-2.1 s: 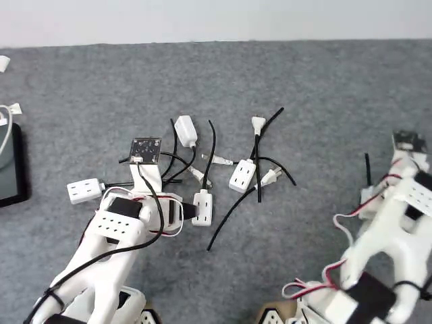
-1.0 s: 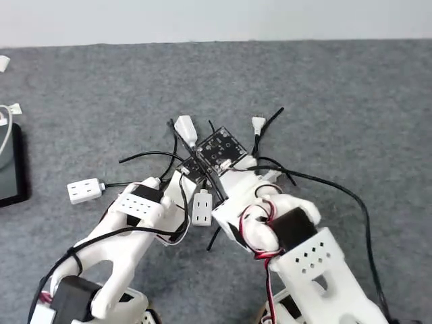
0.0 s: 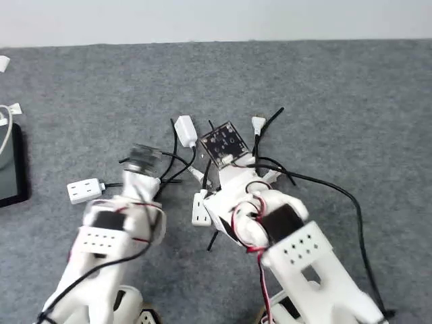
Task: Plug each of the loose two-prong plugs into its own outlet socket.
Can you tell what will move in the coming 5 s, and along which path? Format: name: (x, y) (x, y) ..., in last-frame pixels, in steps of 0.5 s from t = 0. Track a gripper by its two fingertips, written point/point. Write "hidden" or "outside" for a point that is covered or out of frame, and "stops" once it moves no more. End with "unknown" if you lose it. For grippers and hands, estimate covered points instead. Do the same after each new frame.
left gripper: (149, 215)/(159, 217) (140, 213)/(150, 215) (131, 211)/(141, 212) (123, 209)/(132, 209) stops
right gripper: (211, 212)/(223, 205) (206, 209)/(219, 203) (202, 206)/(215, 201) (198, 202)/(211, 199) (198, 205)/(211, 201) (198, 208)/(211, 204) (191, 218)/(204, 213) (184, 228)/(197, 222) (180, 221)/(194, 215) (178, 214)/(191, 208) (179, 209)/(193, 204)

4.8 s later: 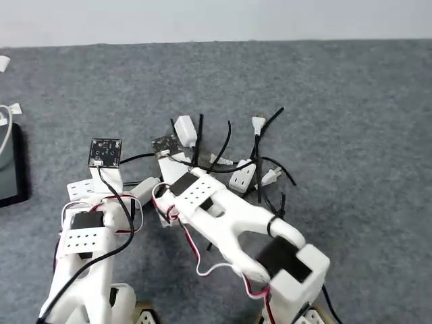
white outlet socket with black cord: hidden hidden hidden (219, 149) (219, 149) (219, 149) (219, 149) hidden (255, 135) (272, 133) (290, 131)
white two-prong plug with black cord: hidden hidden hidden (232, 157) hidden hidden hidden hidden hidden hidden (300, 143)
white two-prong plug with black cord: (219, 160) (219, 160) (220, 151) (220, 145) hidden hidden hidden hidden (220, 146) (222, 145) (224, 144)
white two-prong plug with black cord: (269, 178) (269, 178) (269, 178) (269, 178) (269, 178) (269, 178) hidden hidden (280, 180) (287, 185) (293, 189)
left gripper: (124, 209)/(133, 209) (124, 209)/(133, 209) (124, 209)/(133, 209) (120, 210)/(129, 209) (110, 211)/(120, 210) (100, 212)/(110, 211) stops
right gripper: (175, 212)/(190, 207) (184, 204)/(198, 200) (288, 195)/(304, 197) (326, 181)/(343, 187) (262, 160)/(284, 166) (198, 140)/(224, 145) (207, 143)/(226, 148) (217, 139)/(237, 146) (240, 129)/(259, 138) (267, 121)/(284, 132) (293, 113)/(309, 125)

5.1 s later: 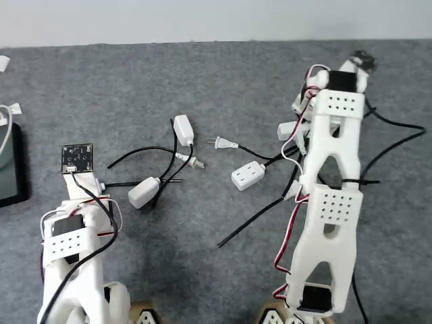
white outlet socket with black cord: (294, 130) (293, 130) (287, 133) (281, 137) hidden hidden hidden hidden hidden hidden hidden
left gripper: (101, 213)/(111, 211) (101, 213)/(111, 211) (101, 213)/(111, 211) (102, 213)/(112, 211) (104, 213)/(114, 212) (105, 213)/(115, 212) (109, 211)/(127, 213) (128, 201)/(153, 212) (136, 193)/(161, 208) (131, 187)/(153, 204) (129, 184)/(147, 200)
right gripper: (298, 111)/(314, 124) (286, 107)/(303, 121) (278, 118)/(296, 132) (301, 132)/(317, 145) (366, 150)/(381, 162) (406, 161)/(420, 173) outside outside outside outside outside

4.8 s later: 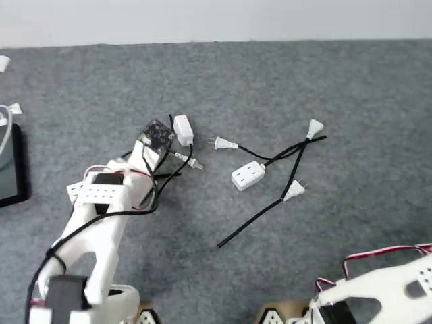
white outlet socket with black cord: hidden (140, 188) (142, 190) (136, 185) (182, 175) (201, 192) (198, 211) (195, 217) (195, 217) hidden hidden
white outlet socket with black cord: (184, 130) (184, 130) (184, 130) (184, 130) (192, 127) (196, 125) (194, 125) stops
white two-prong plug with black cord: (191, 161) (191, 161) (191, 161) (191, 161) (199, 152) stops
left gripper: (128, 184)/(149, 201) (130, 184)/(145, 197) (132, 185)/(148, 198) (127, 181)/(142, 194) (169, 189)/(187, 195) (188, 207)/(207, 212) (176, 217)/(207, 217) (170, 212)/(204, 211) (183, 208)/(205, 212) (186, 213)/(209, 219) (189, 219)/(212, 227)

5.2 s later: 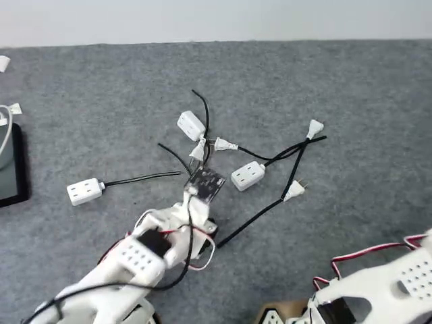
white outlet socket with black cord: hidden hidden hidden hidden hidden (181, 219) (184, 219) (191, 216) (184, 219) hidden hidden
left gripper: (190, 221)/(214, 230) (185, 219)/(206, 226) (179, 216)/(198, 222) (171, 219)/(187, 224) (163, 223)/(176, 227) (154, 227)/(165, 231) (155, 215)/(167, 218) (186, 217)/(205, 223) (169, 223)/(182, 227) (179, 224)/(194, 229) (189, 226)/(206, 231)

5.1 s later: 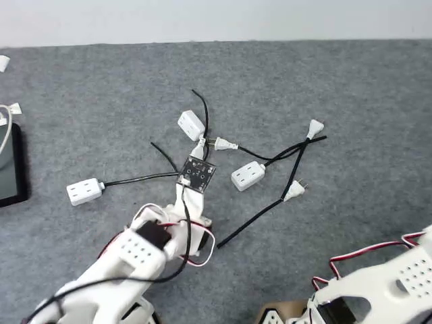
left gripper: (191, 226)/(208, 232) (190, 225)/(207, 230) (169, 222)/(182, 225) (158, 225)/(171, 227) (139, 226)/(151, 227) (92, 223)/(103, 218) (76, 227)/(86, 221) stops
right gripper: outside outside outside outside outside (263, 184)/(287, 181) (181, 221)/(204, 206) (175, 227)/(196, 212) (171, 234)/(189, 219) (177, 235)/(192, 222) (208, 225)/(224, 215)

